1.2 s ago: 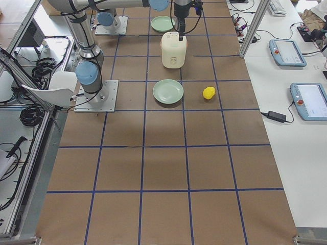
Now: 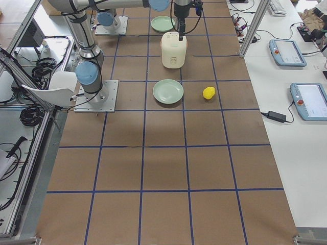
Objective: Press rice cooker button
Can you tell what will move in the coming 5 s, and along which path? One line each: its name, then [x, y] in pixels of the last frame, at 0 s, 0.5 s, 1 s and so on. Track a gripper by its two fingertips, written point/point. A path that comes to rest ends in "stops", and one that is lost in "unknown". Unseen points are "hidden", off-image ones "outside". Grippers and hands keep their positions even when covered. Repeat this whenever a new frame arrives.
black robot gripper: [180, 40]/[182, 40] [177, 38]/[179, 38] [175, 35]/[176, 35] [175, 37]/[176, 37] [175, 39]/[177, 39] [175, 41]/[177, 41] [175, 43]/[177, 43] [175, 44]/[177, 44] stops

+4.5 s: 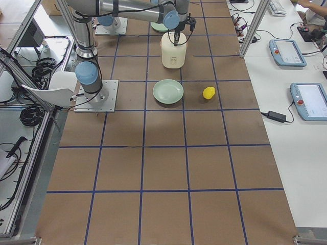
cream rice cooker lid: [174, 41] [174, 41] [174, 34] [174, 27] [174, 21] stops
black robot gripper: [175, 46]/[176, 46] [175, 46]/[176, 46] [178, 41]/[180, 41] [182, 36]/[184, 36] [185, 33]/[187, 33] [184, 36]/[185, 36] [182, 39]/[184, 39] [182, 40]/[183, 40] stops

